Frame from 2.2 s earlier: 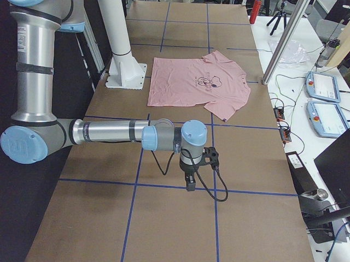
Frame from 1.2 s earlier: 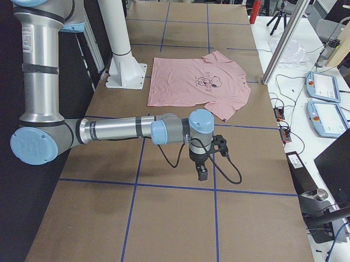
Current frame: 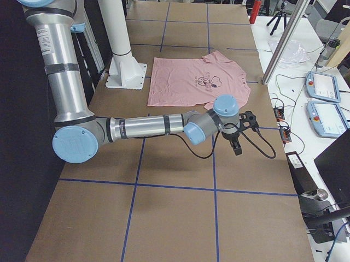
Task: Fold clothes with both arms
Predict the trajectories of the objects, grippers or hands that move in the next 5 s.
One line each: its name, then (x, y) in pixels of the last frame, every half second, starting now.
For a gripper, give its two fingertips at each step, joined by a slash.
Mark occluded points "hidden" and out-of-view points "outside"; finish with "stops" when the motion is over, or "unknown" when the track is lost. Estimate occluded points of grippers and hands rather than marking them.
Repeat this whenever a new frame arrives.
robot's right gripper: (230, 136)/(237, 152) (232, 113)/(234, 126) (228, 109)/(229, 116) (229, 112)/(229, 117) (228, 115)/(228, 120) (227, 117)/(227, 121) (226, 118)/(226, 123) (226, 119)/(226, 120) (228, 110)/(228, 110) (226, 90)/(226, 91) (224, 85)/(224, 86)

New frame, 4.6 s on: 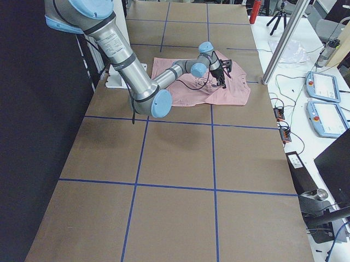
robot's left gripper: outside outside outside (220, 1)/(215, 5) (221, 24)/(219, 27) (221, 43)/(221, 47) (220, 48)/(220, 51) (219, 50)/(219, 53) stops
robot's right gripper: (225, 88)/(225, 88) (224, 84)/(224, 86) (232, 78)/(232, 86) (245, 87)/(248, 98) (247, 114)/(254, 128) (245, 119)/(253, 134) stops

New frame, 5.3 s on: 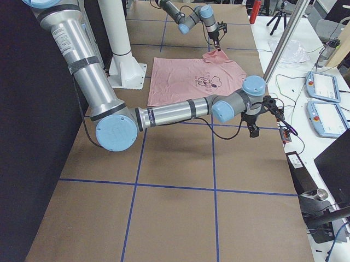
robot's left gripper: (220, 51)/(220, 51) (223, 57)/(223, 57) (220, 54)/(221, 61) (208, 47)/(207, 53) (186, 46)/(185, 50) (166, 54)/(166, 58) (156, 57)/(156, 61) stops
robot's right gripper: (244, 121)/(252, 136) (245, 121)/(252, 135) (243, 116)/(249, 130) (215, 98)/(218, 112) (180, 88)/(179, 101) (162, 88)/(160, 99) (159, 89)/(157, 100) stops

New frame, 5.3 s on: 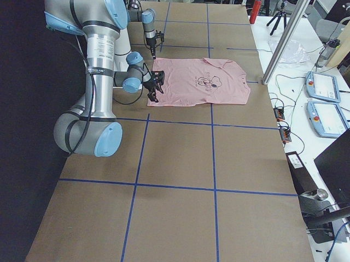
pink T-shirt: (197, 82) (198, 82) (198, 82) (198, 82) (198, 82) (195, 81) (188, 77) (187, 76) (193, 78) (199, 80) (202, 81)
robot's left gripper: (156, 60)/(156, 60) (156, 60)/(156, 60) (157, 60)/(157, 60) (157, 60)/(157, 60) (158, 59)/(158, 60) (158, 58)/(158, 58) (153, 39)/(153, 39) (159, 28)/(159, 28) (185, 33)/(185, 34) (204, 39)/(204, 39) (215, 46)/(215, 46)
robot's right gripper: (159, 91)/(158, 102) (158, 98)/(155, 107) (153, 103)/(151, 108) (151, 103)/(149, 108) (150, 105)/(150, 105) (150, 101)/(150, 101) (145, 83)/(145, 83) (149, 65)/(149, 65) (175, 66)/(175, 67) (201, 76)/(201, 76) (216, 84)/(216, 84)

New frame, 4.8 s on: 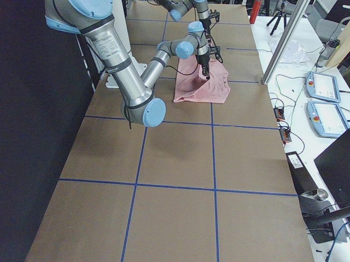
pink T-shirt: (202, 81) (203, 80) (204, 80) (204, 80) (204, 80) (204, 80) (204, 80) (204, 80) (209, 75) (215, 69) (220, 64)
robot's left gripper: (210, 43)/(210, 43) (218, 49)/(218, 49) (219, 51)/(218, 53) (215, 43)/(213, 49) (198, 45)/(196, 49) (187, 56)/(186, 59) (186, 57)/(185, 59) (185, 58)/(185, 58) (197, 50)/(197, 50) (226, 45)/(226, 45) (240, 43)/(240, 43)
robot's right gripper: (208, 79)/(208, 79) (221, 90)/(221, 90) (224, 94)/(224, 96) (223, 92)/(225, 101) stops

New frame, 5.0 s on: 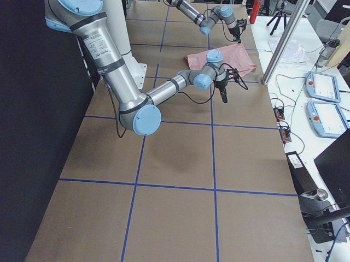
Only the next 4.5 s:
pink T-shirt: (220, 63) (221, 64) (221, 64) (221, 64) (221, 64) (221, 64) (221, 65) (221, 65) (216, 69) (207, 76)
robot's left gripper: (240, 43)/(240, 43) (239, 36)/(237, 41) stops
robot's right gripper: (224, 92)/(226, 102) (222, 79)/(222, 88) (219, 70)/(218, 76) (214, 74)/(213, 79) (211, 76)/(210, 81) (209, 78)/(208, 82) (209, 80)/(208, 83) (209, 81)/(208, 81) (206, 79)/(206, 80) (187, 85)/(187, 86)

